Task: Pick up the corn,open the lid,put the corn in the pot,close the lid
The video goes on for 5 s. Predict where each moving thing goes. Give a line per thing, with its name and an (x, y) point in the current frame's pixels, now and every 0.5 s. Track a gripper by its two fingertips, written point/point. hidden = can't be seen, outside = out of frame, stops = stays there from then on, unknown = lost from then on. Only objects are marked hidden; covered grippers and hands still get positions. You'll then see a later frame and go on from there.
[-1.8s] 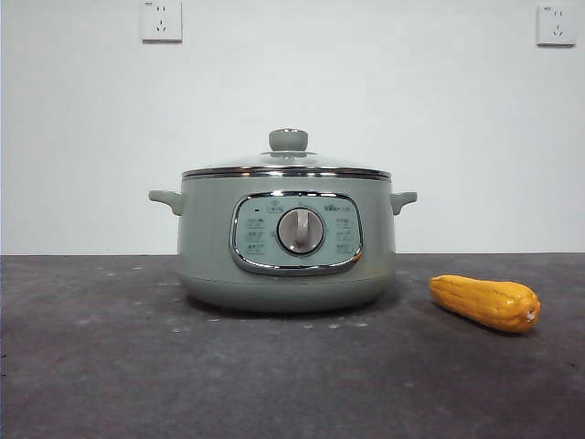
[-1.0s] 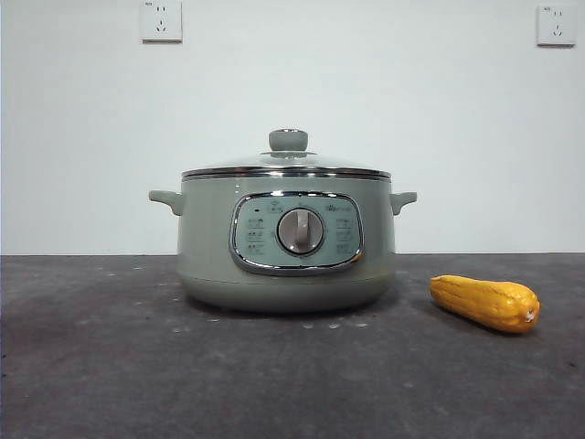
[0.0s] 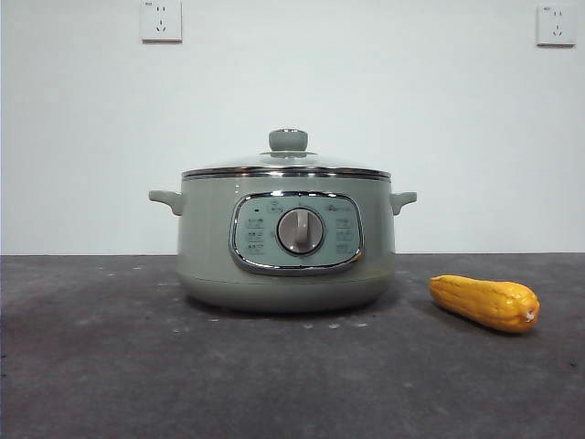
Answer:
yellow corn cob: (485, 303) (485, 303) (485, 303) (485, 303) (504, 202) (532, 68) hidden hidden hidden hidden hidden
glass pot lid with knob: (287, 159) (287, 159) (287, 159) (287, 159) (287, 159) (287, 159) (287, 159) (287, 159) (287, 159) (286, 158) (254, 81)
left gripper: outside outside outside outside outside outside outside (258, 115)/(313, 96) (259, 147)/(314, 136) (271, 147)/(308, 143) (234, 64)/(275, 59)
right gripper: outside outside (480, 120)/(565, 155) (456, 285)/(536, 293) (483, 202)/(544, 197) (524, 75)/(566, 63) outside outside outside outside outside

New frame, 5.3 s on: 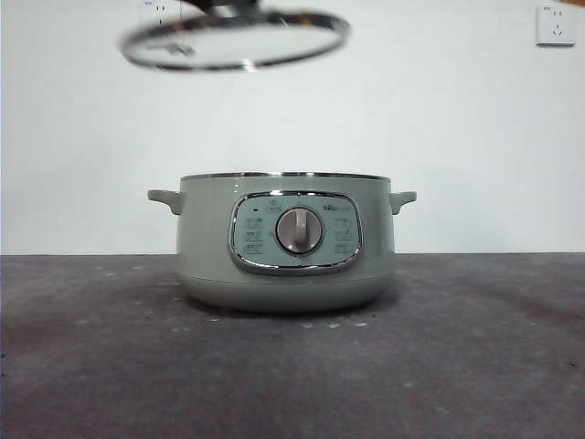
yellow corn cob: (576, 0) (381, 19) (303, 112) hidden hidden hidden hidden hidden hidden hidden hidden
glass pot lid with knob: (235, 35) (124, 0) (66, 0) hidden hidden hidden (103, 11) (198, 57) (282, 120) (282, 152) (286, 156)
left gripper: (212, 13)/(255, 7) outside outside outside outside outside outside outside (266, 100)/(304, 95) (269, 137)/(305, 134) (272, 144)/(309, 140)
right gripper: outside (366, 18)/(415, 26) (288, 159)/(325, 155) (279, 228)/(321, 228) (269, 209)/(322, 212) (270, 111)/(322, 118) (276, 0)/(324, 14) outside outside outside outside

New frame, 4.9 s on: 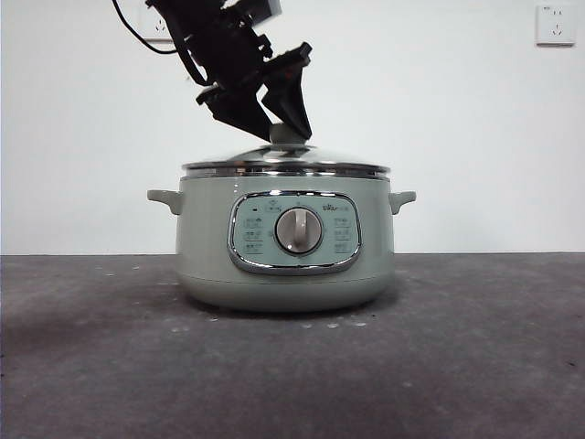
left gripper: (272, 143)/(309, 138) (272, 148)/(310, 145) (270, 148)/(309, 144) (264, 134)/(308, 125) (239, 73)/(283, 52) outside outside outside outside outside outside

